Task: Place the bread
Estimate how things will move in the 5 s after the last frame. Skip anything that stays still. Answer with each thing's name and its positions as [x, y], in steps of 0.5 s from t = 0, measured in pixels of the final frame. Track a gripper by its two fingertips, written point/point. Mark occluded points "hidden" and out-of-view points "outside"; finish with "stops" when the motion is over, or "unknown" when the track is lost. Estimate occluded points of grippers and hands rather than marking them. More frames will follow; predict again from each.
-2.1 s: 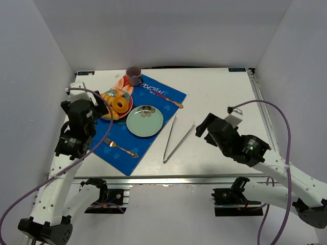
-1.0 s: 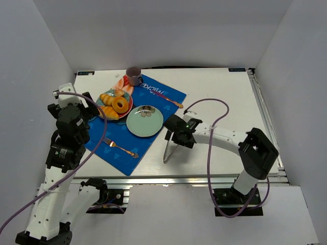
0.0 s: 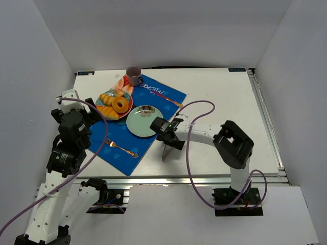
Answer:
metal tongs: [172, 138] [172, 138] [177, 136] [184, 125] [172, 116] [135, 113] [125, 117] [124, 118] [124, 120] [126, 120] [127, 119]
robot's right gripper: [163, 140]/[178, 146] [165, 140]/[178, 147] [173, 144]/[178, 147] [182, 135]/[189, 137] [167, 120]/[174, 118] [134, 119]/[139, 114] [126, 124]/[132, 118] [128, 124]/[134, 118] [128, 127]/[134, 120] [130, 125]/[132, 123] [129, 122]/[131, 121]

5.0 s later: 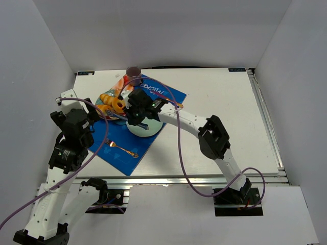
metal tongs: [126, 119] [140, 110] [157, 123] [163, 129] [163, 131] [169, 129] [195, 127] [182, 142] [177, 142] stops
large croissant: [105, 111] [119, 96] [137, 109] [145, 115] [145, 119] stops
robot's left gripper: [67, 116]/[88, 107] [66, 115]/[87, 105] [69, 115]/[89, 105] [68, 115]/[89, 105] [69, 115]/[90, 105] [70, 114]/[91, 105] [73, 113]/[93, 105] [73, 115]/[93, 107] [73, 116]/[94, 108] [73, 116]/[93, 107] [76, 113]/[95, 103]
robot's right gripper: [129, 123]/[131, 121] [148, 118]/[151, 117] [164, 129]/[166, 128] [166, 134]/[168, 133] [163, 136]/[169, 132] [165, 133]/[173, 129] [189, 134]/[197, 138] [177, 145]/[185, 150] [166, 141]/[180, 149] [181, 127]/[197, 134] [182, 118]/[200, 120]

